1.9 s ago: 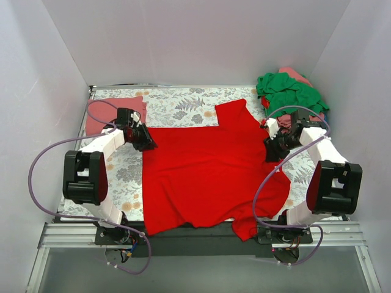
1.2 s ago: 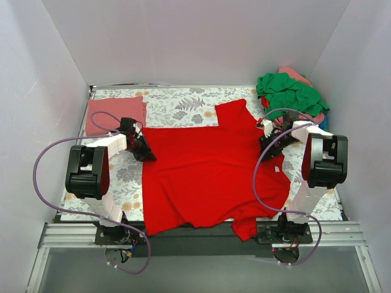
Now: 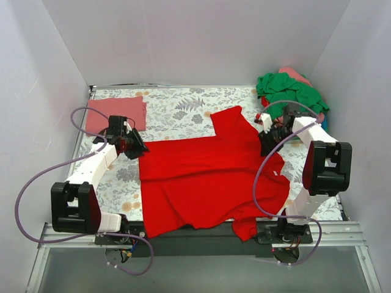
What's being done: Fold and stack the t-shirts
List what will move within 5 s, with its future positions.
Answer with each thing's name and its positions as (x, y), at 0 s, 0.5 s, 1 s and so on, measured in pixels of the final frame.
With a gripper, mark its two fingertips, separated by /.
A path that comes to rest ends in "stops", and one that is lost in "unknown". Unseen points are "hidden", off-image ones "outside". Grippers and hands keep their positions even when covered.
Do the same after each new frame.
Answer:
red t-shirt: (212, 178) (212, 178) (212, 178) (212, 178) (212, 178) (212, 178) (212, 178) (210, 176) (204, 158) (206, 116) (206, 123)
robot's left gripper: (144, 154)/(149, 151) (135, 145)/(144, 142) (134, 147)/(143, 144) (134, 146)/(143, 143) (134, 147)/(144, 144) (135, 148)/(143, 144) (140, 144)/(143, 143) (140, 140)/(141, 139) (127, 102)/(129, 101) (100, 65)/(101, 65) (83, 64)/(85, 65)
robot's right gripper: (261, 156)/(264, 153) (243, 109)/(248, 106) (239, 105)/(245, 103) (238, 107)/(242, 107) (239, 107)/(239, 107) (237, 105)/(237, 105) (237, 105)/(237, 105) (237, 108)/(237, 108) (255, 79)/(255, 79) (322, 26)/(322, 26) (363, 6)/(363, 6)

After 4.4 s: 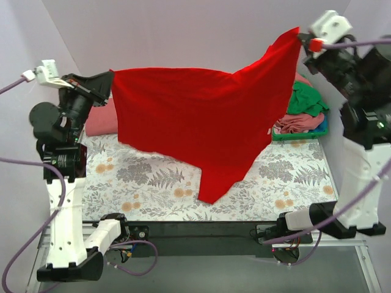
red t-shirt: (206, 114) (206, 122) (206, 129) (202, 126) (221, 89) (238, 134) (213, 165) (202, 170) (198, 167) stops
robot's left gripper: (110, 71)/(111, 71) (85, 64)/(87, 65) (86, 66)/(88, 67) (109, 80)/(110, 79) (77, 78)/(79, 79) (58, 91)/(60, 92) (122, 94)/(123, 93) (128, 119)/(129, 119) (125, 119)/(126, 118) (127, 120)/(128, 120) (126, 124)/(127, 124)
robot's right gripper: (299, 33)/(299, 33) (363, 10)/(363, 10) outside (288, 16)/(288, 16) (353, 4)/(353, 4) outside (279, 38)/(279, 38) (230, 83)/(230, 83) (229, 81)/(229, 81) (234, 85)/(234, 85) (234, 99)/(234, 99)

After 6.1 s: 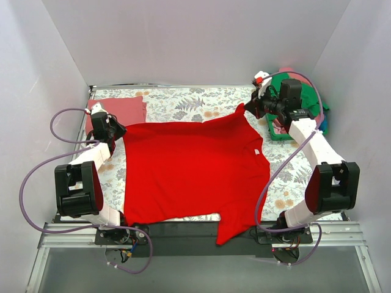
robot's left gripper: (122, 127)/(123, 127) (122, 129)/(123, 128) (123, 135)/(124, 134) (123, 140)/(124, 139) (125, 143)/(126, 142) (125, 144)/(126, 143) (125, 145)/(126, 145) (126, 150)/(128, 148) (117, 147)/(127, 139) (119, 148)/(129, 141) (125, 143)/(136, 139)
robot's right gripper: (244, 106)/(244, 106) (246, 112)/(246, 112) (249, 117)/(249, 117) (250, 121)/(250, 121) (252, 124)/(252, 124) (252, 126)/(252, 126) (253, 127)/(253, 127) (253, 128)/(253, 128) (253, 134)/(253, 134) (251, 151)/(251, 151) (250, 164)/(253, 156)

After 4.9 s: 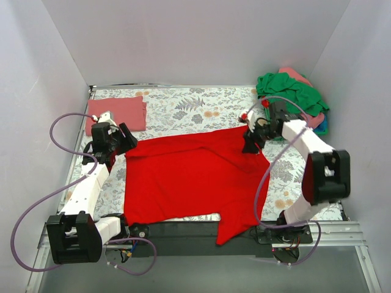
robot's left gripper: (125, 144)/(136, 140) (126, 145)/(137, 141) (126, 145)/(137, 141) (126, 145)/(137, 141) (126, 145)/(137, 141) (129, 152)/(137, 148) (132, 161)/(134, 160) (120, 156)/(131, 150) (120, 152)/(130, 145) (124, 145)/(130, 140) (122, 147)/(129, 142)
robot's right gripper: (241, 152)/(244, 145) (231, 144)/(235, 139) (232, 145)/(232, 145) (226, 152)/(226, 152) (214, 180)/(213, 175) (242, 138)/(245, 135) (239, 145)/(242, 142) (244, 135)/(247, 132) (245, 129)/(252, 125) (247, 129)/(250, 127) (247, 129)/(250, 127)

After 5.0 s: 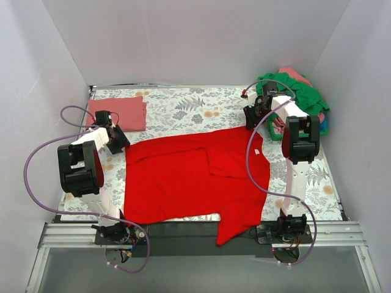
red t-shirt: (198, 178) (198, 178) (197, 175) (197, 166) (197, 147) stops
robot's left gripper: (122, 151)/(128, 146) (126, 148)/(128, 147) (125, 143)/(126, 142) (123, 136)/(125, 135) (121, 122)/(122, 121) (112, 116)/(124, 107) (128, 164)/(136, 152) (134, 192)/(140, 181) (134, 190)/(136, 187) (134, 187)/(135, 186) (135, 184)/(136, 183)
robot's right gripper: (247, 129)/(250, 127) (247, 129)/(250, 127) (248, 125)/(248, 125) (248, 115)/(248, 115) (248, 95)/(248, 95) (238, 101)/(249, 93) (235, 177)/(232, 159) (236, 179)/(234, 163) (237, 178)/(236, 163) (240, 190)/(235, 175) (241, 202)/(237, 190)

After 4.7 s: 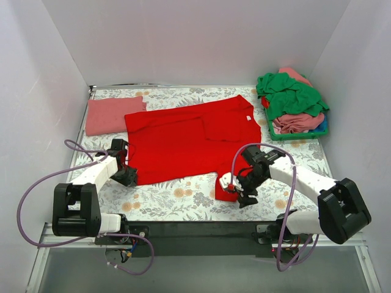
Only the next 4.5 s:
robot's left gripper: (134, 185)/(135, 184) (135, 184)/(136, 182) (136, 183)/(137, 182) (136, 182)/(137, 181) (136, 183)/(137, 182) (136, 183)/(137, 182) (136, 183)/(137, 182) (135, 182)/(136, 180) (135, 176)/(136, 175) (134, 173)/(135, 172)
robot's right gripper: (239, 207)/(233, 193) (238, 197)/(237, 191) (225, 172)/(224, 170) (227, 159)/(228, 151) (225, 175)/(224, 166) (224, 171)/(224, 171) (228, 164)/(228, 164) (242, 162)/(242, 162) (237, 151)/(237, 151) (232, 141)/(232, 141)

